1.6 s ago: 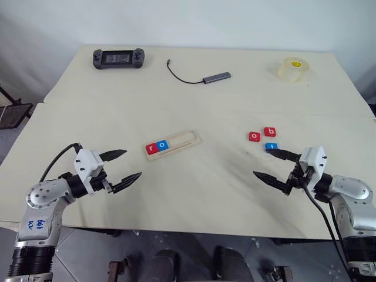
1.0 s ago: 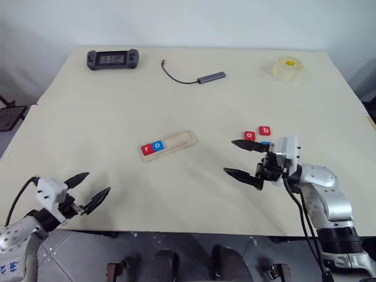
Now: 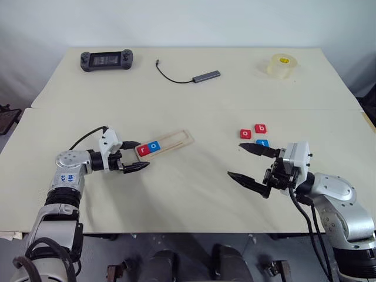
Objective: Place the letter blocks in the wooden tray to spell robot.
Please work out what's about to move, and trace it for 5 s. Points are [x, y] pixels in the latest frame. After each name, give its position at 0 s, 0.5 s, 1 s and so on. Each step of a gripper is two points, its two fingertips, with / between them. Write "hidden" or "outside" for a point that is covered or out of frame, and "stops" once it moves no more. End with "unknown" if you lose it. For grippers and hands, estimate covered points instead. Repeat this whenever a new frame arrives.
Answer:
wooden tray: [164, 146] [172, 149] [186, 155] [215, 170] [215, 169] [215, 169] [216, 170] [215, 169] [212, 169] stops
red letter r block: [143, 150] [151, 153] [163, 157] [192, 166] [192, 166] [192, 166] [192, 167] [191, 166] [189, 166] stops
blue letter o block: [154, 147] [161, 149] [175, 155] [204, 167] [203, 166] [203, 167] [204, 167] [203, 166] [200, 166] stops
left gripper: [142, 144]/[150, 163] [149, 146]/[157, 164] [163, 149]/[168, 168] [190, 157]/[191, 179] [172, 154]/[174, 179] [158, 152]/[163, 177] [151, 151]/[160, 176] [153, 150]/[163, 175] stops
right gripper: [239, 145]/[227, 172] [245, 143]/[233, 171] [257, 146]/[243, 172] [292, 163]/[273, 186] [330, 180]/[305, 196] [320, 165]/[295, 174] [278, 134]/[258, 140] [274, 130]/[259, 135] [268, 126]/[258, 129] [262, 125]/[254, 128] [261, 125]/[252, 129]

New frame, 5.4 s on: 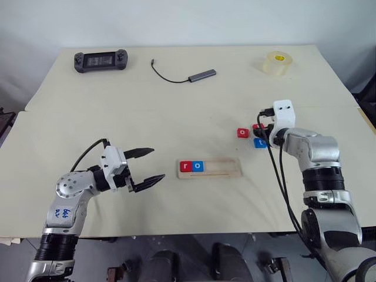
red letter b block: [258, 128] [275, 150] [267, 167] [266, 167] [265, 167] [264, 166] [237, 163] [215, 163] [213, 166] [216, 166] [212, 166]
red letter o block: [243, 133] [246, 133] [246, 133] [246, 134] [246, 134] [244, 133] [246, 133] [247, 133] [247, 133] [251, 135] [246, 134]
blue letter t block: [260, 143] [263, 143] [263, 143] [263, 144] [262, 144] [261, 143] hidden hidden hidden [268, 146] [263, 144]
left gripper: [154, 150]/[166, 175] [163, 146]/[172, 172] [169, 147]/[176, 173] [169, 151]/[175, 179] [168, 156]/[174, 184] [167, 159]/[173, 188] [165, 157]/[172, 186] [163, 156]/[171, 184] [163, 156]/[172, 184] [160, 156]/[169, 183] [157, 149]/[167, 173]
right gripper: [263, 127]/[253, 131] [280, 149]/[270, 153] [275, 167]/[253, 170] [271, 165]/[256, 171] [266, 163]/[260, 172] [261, 160]/[261, 173] [235, 157]/[234, 169] [213, 157]/[213, 170] [210, 152]/[210, 175] [274, 144]/[260, 165] [333, 172]/[305, 183]

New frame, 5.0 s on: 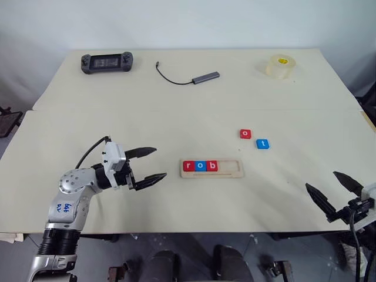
red letter o block: [246, 134] [245, 134] [250, 135] [246, 133] [244, 133] [247, 132] [262, 160] [264, 172] [262, 173] [262, 173] [257, 167]
left gripper: [157, 149]/[167, 173] [160, 149]/[169, 175] [162, 149]/[172, 175] [163, 149]/[173, 175] [162, 152]/[172, 179] [163, 151]/[173, 177] [167, 150]/[176, 176] [170, 149]/[178, 176] [169, 153]/[175, 180] [168, 157]/[175, 186] [166, 156]/[174, 184]
right gripper: [333, 172]/[305, 183] [297, 131]/[276, 146] [277, 131]/[260, 146] [272, 121]/[251, 128] [249, 129]/[233, 131] [251, 129]/[240, 132] [266, 158]/[255, 161] [269, 166]/[253, 170] [270, 170]/[266, 186] [262, 164]/[263, 182] [259, 161]/[259, 174]

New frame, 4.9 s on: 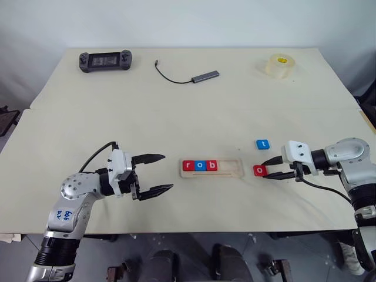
red letter o block: [260, 170] [245, 155] [224, 165] [225, 166] [228, 167] [224, 165] stops
blue letter t block: [263, 145] [260, 143] hidden hidden [269, 147] [263, 145] [266, 145] [271, 147] [276, 149] [273, 165] [272, 169]
left gripper: [166, 156]/[174, 184] [166, 154]/[174, 183] [165, 155]/[175, 183] [164, 154]/[173, 182] [161, 150]/[171, 175] [163, 147]/[172, 172] [164, 148]/[174, 173] [165, 149]/[175, 174] [165, 150]/[176, 175] [168, 151]/[176, 178] [169, 153]/[177, 181]
right gripper: [261, 164]/[262, 177] [247, 149]/[247, 162] [226, 159]/[227, 171] [228, 150]/[230, 169] [282, 153]/[268, 173] [307, 153]/[283, 167] [301, 151]/[280, 161] [290, 150]/[275, 156] [279, 148]/[269, 151] [280, 157]/[264, 167] [278, 157]/[269, 176]

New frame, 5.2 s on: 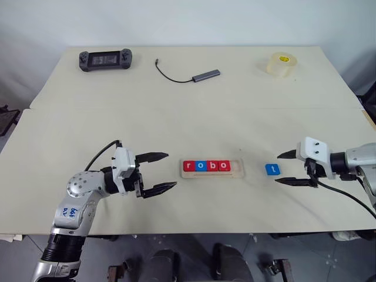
blue letter t block: [273, 169] [259, 166] [243, 161] [237, 166] stops
right gripper: [277, 157]/[274, 180] [259, 157]/[259, 176] [240, 155]/[240, 168] [233, 159]/[234, 172] [239, 149]/[241, 173] [247, 162]/[247, 165] [240, 165]/[240, 168] [243, 166]/[243, 168] [242, 170]/[243, 172] [241, 168]/[242, 170] [241, 163]/[241, 166]

